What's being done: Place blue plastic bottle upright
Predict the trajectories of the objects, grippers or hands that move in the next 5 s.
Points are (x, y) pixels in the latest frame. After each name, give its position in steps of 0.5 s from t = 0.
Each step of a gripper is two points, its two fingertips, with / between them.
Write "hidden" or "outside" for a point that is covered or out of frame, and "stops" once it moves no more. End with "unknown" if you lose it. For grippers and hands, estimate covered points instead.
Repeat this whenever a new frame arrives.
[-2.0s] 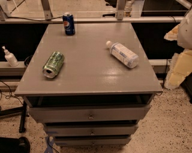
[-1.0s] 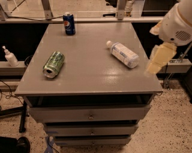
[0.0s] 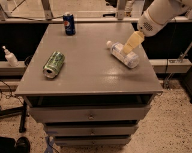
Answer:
clear plastic bottle with blue and white label: (123, 55) (123, 55) (123, 55) (123, 55) (124, 53) (125, 49) (128, 39) (128, 34) (126, 27) (124, 23) (123, 21)
robot gripper with yellow fingers: (123, 54)/(138, 29) (115, 50)/(131, 30) (107, 50)/(123, 33) (106, 54)/(121, 38) (107, 54)/(120, 42) (110, 49)/(120, 39) (113, 38)/(124, 27) (114, 30)/(125, 21) (114, 22)/(124, 13) (114, 15)/(124, 7) (115, 12)/(125, 5)

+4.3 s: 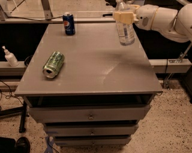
clear plastic bottle with blue and white label: (124, 23) (124, 22) (123, 20) (123, 20) (125, 24) (126, 29) (126, 33) (128, 34) (128, 35) (127, 38) (124, 38)
robot gripper with yellow fingers: (114, 16)/(124, 7) (115, 13)/(124, 5) (115, 11)/(125, 4) (116, 11)/(126, 4) (118, 17)/(129, 10) (121, 22)/(131, 15) (121, 27)/(132, 19) (124, 28)/(134, 21) (124, 30)/(135, 22) (123, 35)/(135, 21) (124, 41)/(137, 20)

